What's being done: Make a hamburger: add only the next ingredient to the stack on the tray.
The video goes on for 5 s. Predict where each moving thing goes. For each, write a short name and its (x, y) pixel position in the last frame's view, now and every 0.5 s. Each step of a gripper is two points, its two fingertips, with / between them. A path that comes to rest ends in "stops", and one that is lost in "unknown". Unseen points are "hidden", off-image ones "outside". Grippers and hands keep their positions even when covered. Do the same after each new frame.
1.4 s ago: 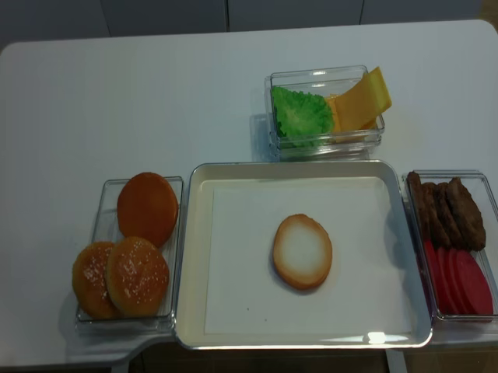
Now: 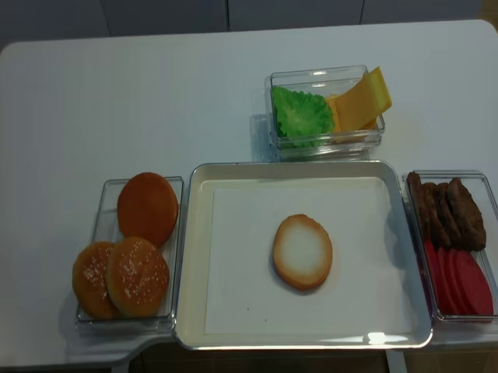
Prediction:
red tomato slice: (437, 275) (437, 275) (437, 275) (437, 275) (437, 275) (438, 275) (439, 275) (438, 248) (438, 213) (423, 189) (353, 209)
black robot gripper: outside outside outside (445, 277)/(467, 274) (441, 274)/(462, 272) (436, 272)/(455, 271) (431, 269)/(448, 269) (432, 241)/(447, 241) (434, 205)/(448, 205) (422, 179)/(434, 179) (349, 198)/(360, 198)

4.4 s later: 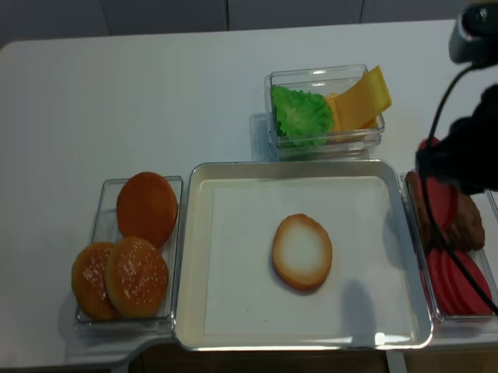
red tomato slice: (437, 185) (367, 205) (332, 217) (325, 222) (323, 230) (313, 242) (307, 253) stops
black robot gripper: (437, 176)/(448, 176) (364, 194)/(375, 194) (327, 206)/(337, 206) (319, 214)/(329, 213) (316, 226)/(335, 219) (309, 237)/(344, 219) (341, 240)/(374, 222) (420, 238)/(441, 228) (486, 237)/(496, 233) outside outside

